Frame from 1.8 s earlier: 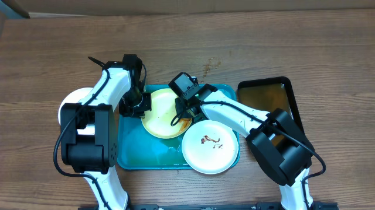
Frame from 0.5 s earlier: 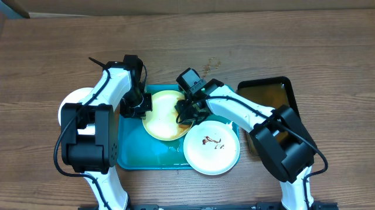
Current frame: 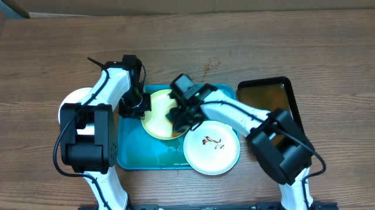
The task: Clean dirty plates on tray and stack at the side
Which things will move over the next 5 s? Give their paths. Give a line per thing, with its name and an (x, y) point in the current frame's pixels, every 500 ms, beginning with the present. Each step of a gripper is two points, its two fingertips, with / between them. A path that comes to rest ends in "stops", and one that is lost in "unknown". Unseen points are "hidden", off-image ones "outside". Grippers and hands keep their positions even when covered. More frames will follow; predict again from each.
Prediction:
yellow plate: (166, 114) (159, 106) (144, 89) (146, 78) (150, 76) (136, 83) (104, 100) (83, 108) (85, 112) stops
green and yellow sponge: (177, 124) (213, 85) (251, 96) (257, 101) (257, 101) (256, 101) (256, 100) (260, 104) (260, 108) (261, 110) (257, 109)
robot's left gripper: (142, 118)/(142, 118) (132, 106)/(132, 106) (113, 89)/(113, 89) (137, 80)/(137, 80) (136, 77)/(136, 77) (130, 79)/(130, 79) (67, 98)/(67, 98) (52, 121)/(63, 113) (101, 100)/(120, 92) (169, 117)/(188, 121) (180, 135)/(188, 137)
robot's right gripper: (180, 124)/(180, 124) (218, 87)/(218, 87) (259, 102)/(259, 102) (260, 103)/(260, 103) (260, 103)/(260, 103) (260, 103)/(260, 103) (260, 100)/(260, 100) (262, 105)/(262, 105) (263, 110)/(264, 110) stops

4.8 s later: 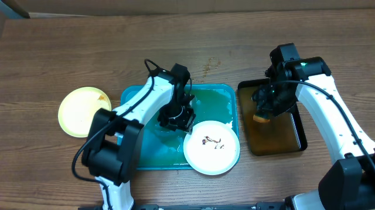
white plate: (212, 148) (208, 136) (204, 128) (206, 128) (207, 127) (209, 126) (210, 126) (210, 125) (210, 130) (210, 124) (210, 122)
green and yellow sponge: (262, 111) (249, 107) (222, 106) (194, 125) (196, 125) (198, 125) (201, 124) (208, 119) (220, 126) (218, 118) (227, 106)
robot's left gripper: (176, 130)/(191, 133) (183, 136)/(183, 136) (179, 124)/(179, 124) (180, 124)/(180, 124) (180, 125)/(180, 125) (179, 121)/(185, 121) (185, 124)/(185, 124) stops
robot's right gripper: (264, 111)/(264, 111) (261, 110)/(262, 111) (222, 107)/(222, 107) (194, 126)/(194, 126) (199, 126)/(199, 126) (201, 125)/(201, 125) (203, 126)/(203, 126) (210, 122)/(210, 122) (228, 129)/(228, 129) (220, 115)/(220, 115) (228, 107)/(228, 107)

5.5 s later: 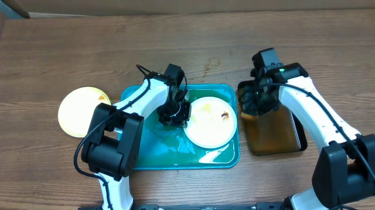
white plate: (210, 122) (210, 122) (210, 122) (210, 126) (210, 130) (210, 123) stops
green and yellow sponge: (250, 108) (229, 112) (227, 114) (224, 122) (221, 130) (225, 116) (217, 134) (226, 119) (215, 117) (237, 112) (254, 118)
robot's right gripper: (249, 109)/(249, 109) (230, 112)/(230, 112) (228, 115)/(228, 115) (220, 118)/(220, 118) (223, 132)/(223, 132) (227, 116)/(227, 116) (217, 138)/(217, 138) (231, 115)/(232, 115) (209, 125)/(210, 125) (248, 105)/(248, 105) (268, 112)/(269, 112)

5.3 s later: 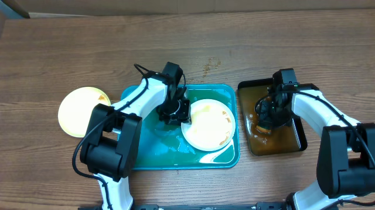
white plate: (209, 125) (209, 125) (210, 125) (210, 124) (210, 123) (209, 124) (209, 125) (192, 114) (171, 99) (157, 88) (153, 85)
green and yellow sponge: (264, 122) (265, 120) (242, 107) (230, 121) (224, 120) (225, 119) (226, 118) (249, 110) (272, 104) (270, 108) (270, 109)
robot's left gripper: (182, 124)/(191, 123) (184, 125)/(191, 125) (186, 125)/(186, 125) (186, 125)/(186, 125) (186, 125)/(186, 125) (186, 125)/(186, 125) (186, 126)/(186, 126) (168, 114)/(168, 114) (138, 95)/(138, 95) (139, 81)/(139, 81) (138, 77)/(138, 77)
robot's right gripper: (266, 122)/(266, 123) (266, 119)/(266, 119) (241, 109)/(241, 109) (231, 122)/(231, 122) (224, 121)/(224, 121) (227, 116)/(228, 116) (215, 130)/(216, 130) (259, 100)/(260, 100) (273, 104)/(273, 104) (271, 109)/(272, 109) (271, 109)/(272, 110)

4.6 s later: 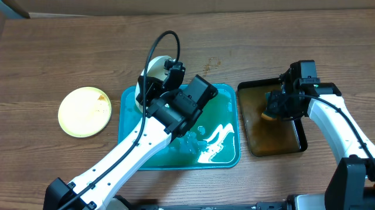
white plate: (155, 85) (153, 84) (137, 89) (114, 96) (90, 104) (86, 112) (85, 111) stops
robot's left gripper: (140, 79)/(140, 79) (138, 77)/(138, 77) (137, 78)/(137, 78) (97, 89)/(97, 89) (62, 113)/(62, 112) (58, 124)/(72, 115) (69, 124)/(92, 108) (91, 110)/(117, 99) (118, 121)/(146, 117) (113, 124)/(143, 126) (109, 131)/(142, 134)
robot's right gripper: (271, 109)/(272, 109) (271, 109)/(272, 110) (271, 109)/(272, 110) (271, 109)/(272, 110) (271, 109)/(272, 110) (271, 109)/(272, 110) (261, 116)/(277, 117) (262, 100)/(282, 100) (248, 106)/(275, 106) (263, 115)/(294, 112) (270, 122)/(302, 117)

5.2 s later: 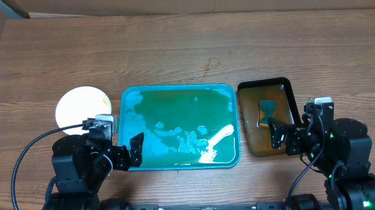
robot's left gripper: (109, 131)/(142, 135) (109, 131)/(142, 135) (110, 131)/(142, 135) (110, 131)/(142, 135) (110, 131)/(142, 135) (110, 131)/(142, 135) (109, 130)/(142, 136) (110, 118)/(141, 121) (111, 123)/(141, 124) stops
robot's right gripper: (270, 122)/(302, 117) (275, 117)/(310, 113) (277, 116)/(312, 109) (265, 122)/(295, 116) stops

